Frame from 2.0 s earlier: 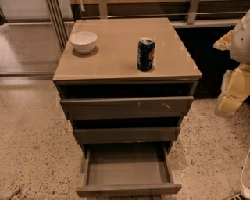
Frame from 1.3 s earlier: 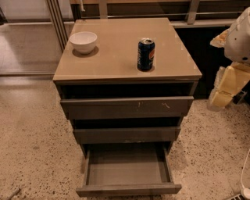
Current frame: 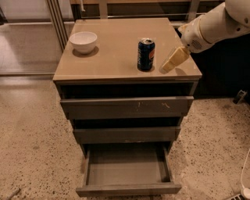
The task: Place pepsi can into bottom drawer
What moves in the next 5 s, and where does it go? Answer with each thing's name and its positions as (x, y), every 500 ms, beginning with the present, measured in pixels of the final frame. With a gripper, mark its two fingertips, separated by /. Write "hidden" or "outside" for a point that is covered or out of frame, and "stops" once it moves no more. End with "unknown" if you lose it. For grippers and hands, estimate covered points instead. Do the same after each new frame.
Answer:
blue pepsi can: (146, 55) (146, 55) (146, 55) (146, 55) (146, 55) (146, 55) (146, 55) (145, 53) (143, 54) (139, 52) (139, 52)
robot gripper: (162, 71)/(179, 29) (154, 68)/(171, 30) (146, 66)/(164, 30) (141, 64)/(159, 31) (140, 65)/(158, 33) (140, 64)/(156, 36) (141, 58)/(150, 41) (141, 57)/(150, 41) (139, 57)/(148, 41) (136, 56)/(145, 37) (137, 57)/(146, 36)

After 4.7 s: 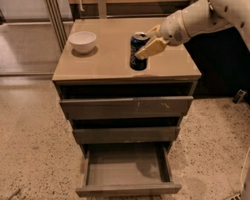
blue pepsi can: (139, 51) (139, 53) (140, 57) (142, 72) (147, 106) (149, 131) (146, 140) (149, 156) (150, 168) (151, 173) (152, 170)
robot gripper: (136, 56)/(145, 36) (137, 57)/(146, 36) (139, 62)/(147, 38) (141, 77)/(149, 52) (145, 113)/(152, 88) (147, 139)/(153, 114) (145, 147)/(150, 123) (147, 164)/(150, 140) (149, 175)/(152, 153) (150, 180)/(152, 159) (151, 178)/(152, 158)

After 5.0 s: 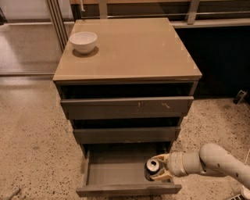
blue pepsi can: (152, 170) (150, 168) (148, 167) (147, 165) (146, 164) (144, 163) stops
robot gripper: (151, 178)/(152, 158) (149, 176)/(149, 158) (147, 174)/(148, 157) (146, 172)/(147, 156) (145, 171)/(146, 155) (143, 169)/(144, 155) (142, 170)/(143, 156) (141, 170)/(143, 158) (141, 171)/(143, 158) (141, 170)/(143, 157) (143, 175)/(145, 153)

